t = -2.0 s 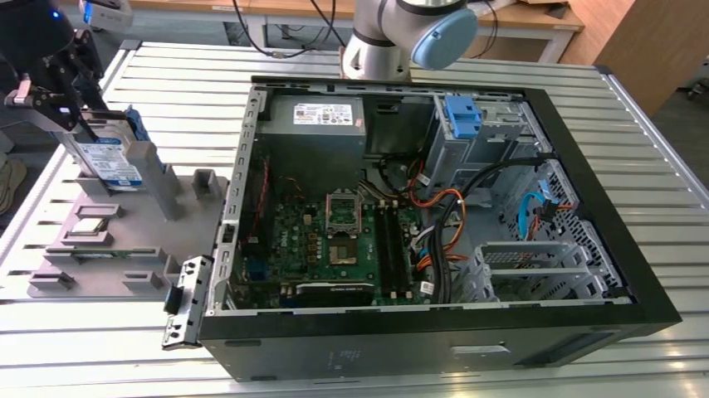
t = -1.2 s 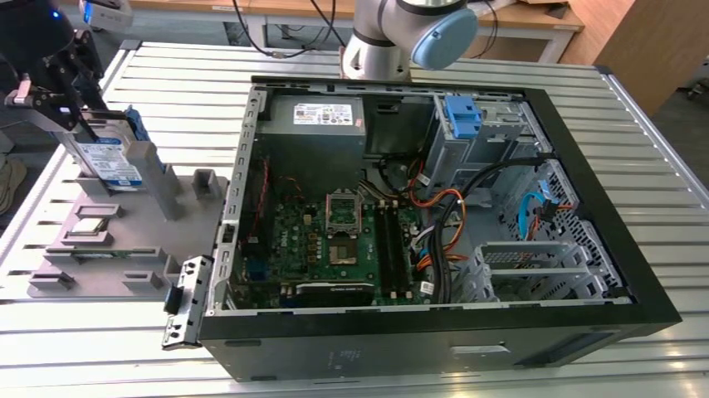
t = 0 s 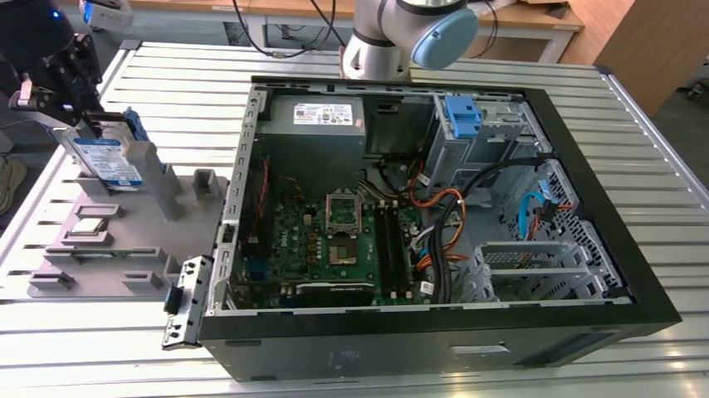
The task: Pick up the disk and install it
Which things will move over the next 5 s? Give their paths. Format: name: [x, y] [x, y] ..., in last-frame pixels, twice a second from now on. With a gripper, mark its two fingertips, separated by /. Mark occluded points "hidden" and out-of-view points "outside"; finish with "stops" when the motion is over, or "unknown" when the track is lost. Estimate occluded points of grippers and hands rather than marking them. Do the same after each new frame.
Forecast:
hard disk in blue caddy: [113, 153] [113, 153] [113, 151] [112, 149] [111, 148] [109, 147] [108, 145] [107, 144] [104, 141] [102, 137] [98, 132]
gripper: [104, 130]/[96, 144] [104, 130]/[96, 144] [103, 130]/[96, 144] [102, 127]/[94, 141] [101, 126]/[93, 140] [100, 124]/[92, 138] [100, 124]/[92, 138] [99, 122]/[91, 136] [96, 118]/[88, 132] [93, 114]/[85, 128] [90, 108]/[81, 122]

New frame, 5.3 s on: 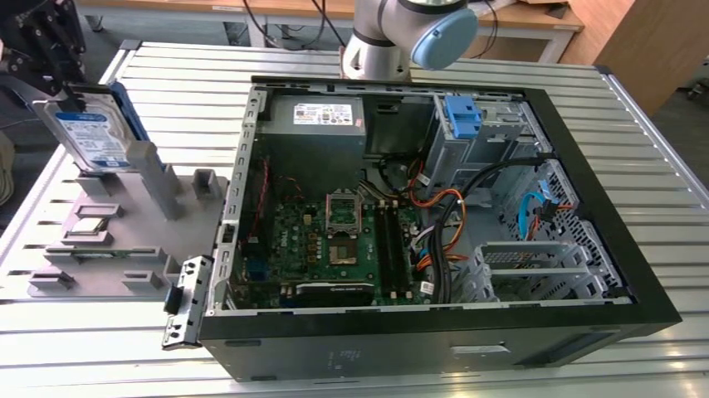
hard disk in blue caddy: [96, 129] [93, 125] [89, 119] [86, 112] [81, 106] [77, 99] [74, 93] [72, 90] stops
gripper: [87, 104]/[79, 118] [84, 98]/[75, 112] [79, 91]/[70, 106] [75, 84]/[66, 98] [70, 77]/[61, 91] [66, 69]/[56, 83] [61, 62]/[51, 76] [58, 57]/[48, 71] stops

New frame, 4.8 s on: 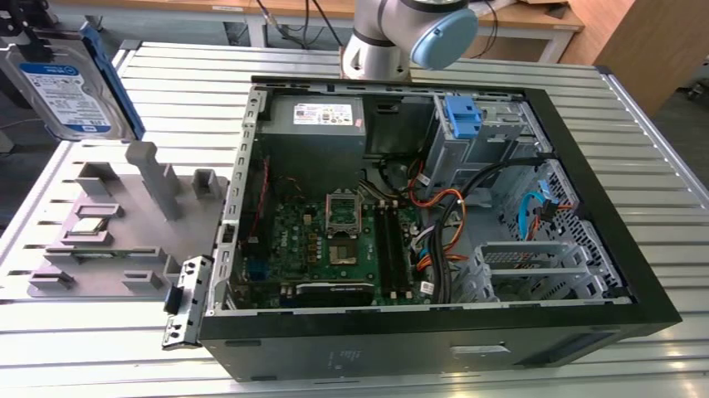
hard disk in blue caddy: [71, 87] [68, 81] [64, 76] [61, 70] [57, 64] [54, 57] [50, 51] stops
gripper: [57, 56]/[47, 70] [54, 50]/[43, 65] [50, 44]/[39, 58] [46, 36]/[34, 50] [41, 28]/[29, 42] [36, 20]/[23, 33] [31, 12]/[18, 26] stops

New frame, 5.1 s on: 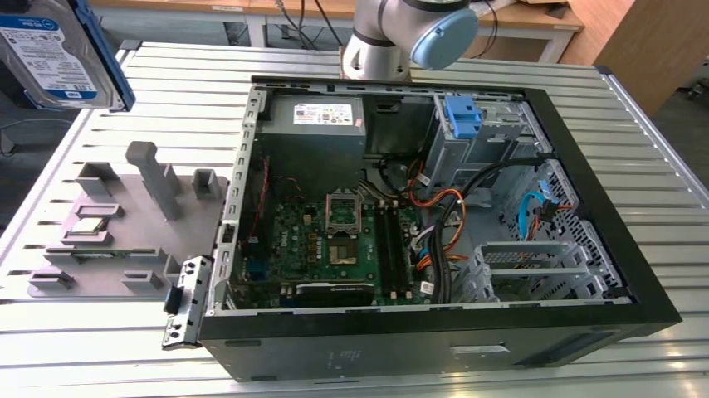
hard disk in blue caddy: [54, 48] [59, 48] [65, 48] [70, 48] [69, 46] [69, 44] [69, 42] [67, 39] [66, 35] [64, 30] [64, 29]
gripper: [35, 9]/[22, 22] [44, 9]/[31, 23] [52, 9]/[40, 23] [54, 9]/[42, 22] [54, 6]/[42, 20] [55, 5]/[43, 19] [53, 2]/[41, 16] outside/[39, 10] outside/[37, 7] outside/[35, 2] outside/[35, 2]

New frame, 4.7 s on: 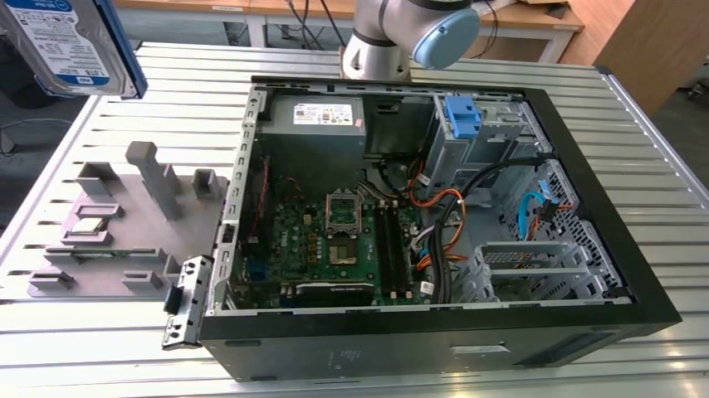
hard disk in blue caddy: [63, 29] [65, 29] [67, 29] [71, 29] [77, 29] [85, 29] [93, 29] [101, 29] [109, 29] [118, 29] [127, 29]
gripper: outside/[35, 2] outside/[36, 1] outside/[38, 1] outside/[43, 1] outside/[50, 1] outside/[59, 2] outside/[67, 2] outside/[77, 2] outside/[87, 2] outside/[97, 2] outside/[106, 2]

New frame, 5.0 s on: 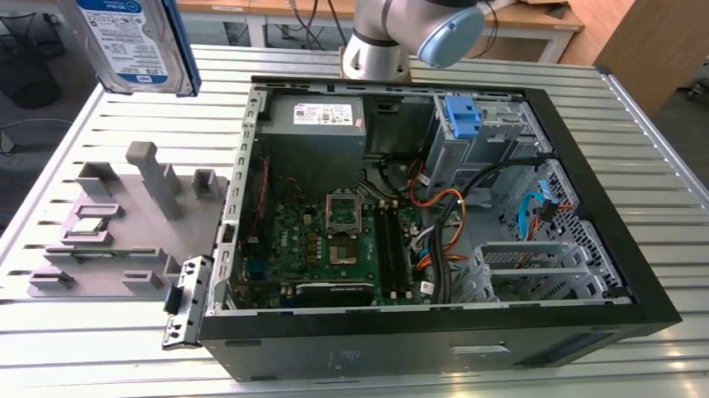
hard disk in blue caddy: [127, 29] [131, 29] [133, 28] [133, 27] [134, 25] [138, 24] [145, 24] [158, 25] [170, 25] [183, 26] [197, 27]
gripper: outside/[106, 2] outside/[112, 2] outside/[112, 2] outside outside outside outside outside outside outside outside

